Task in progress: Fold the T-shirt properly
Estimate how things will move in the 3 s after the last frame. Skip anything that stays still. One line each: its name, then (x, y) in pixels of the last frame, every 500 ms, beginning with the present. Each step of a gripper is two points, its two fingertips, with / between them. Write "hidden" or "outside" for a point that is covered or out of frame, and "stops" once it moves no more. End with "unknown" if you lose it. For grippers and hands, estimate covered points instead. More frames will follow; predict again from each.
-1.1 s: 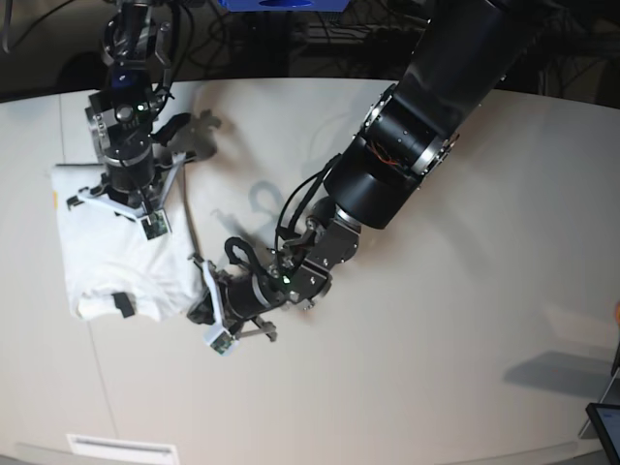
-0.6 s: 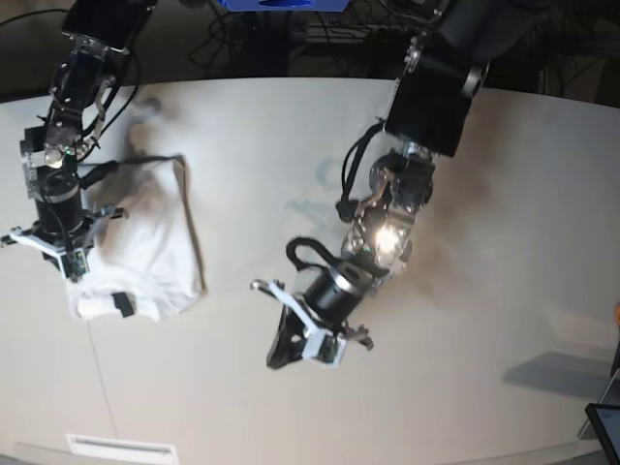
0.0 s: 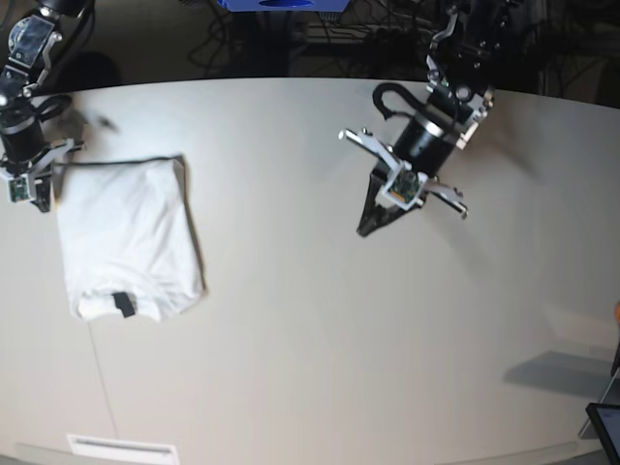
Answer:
robot's left gripper: (366, 223)/(365, 223) (365, 120)/(364, 120) (368, 57)/(368, 56) (384, 1)/(384, 1) outside (358, 7)/(358, 7) (350, 10)/(350, 10)
robot's right gripper: (49, 211)/(48, 211) (10, 164)/(10, 164) outside (42, 34)/(42, 34) (142, 11)/(142, 12) (152, 20)/(151, 21) (154, 21)/(154, 21)

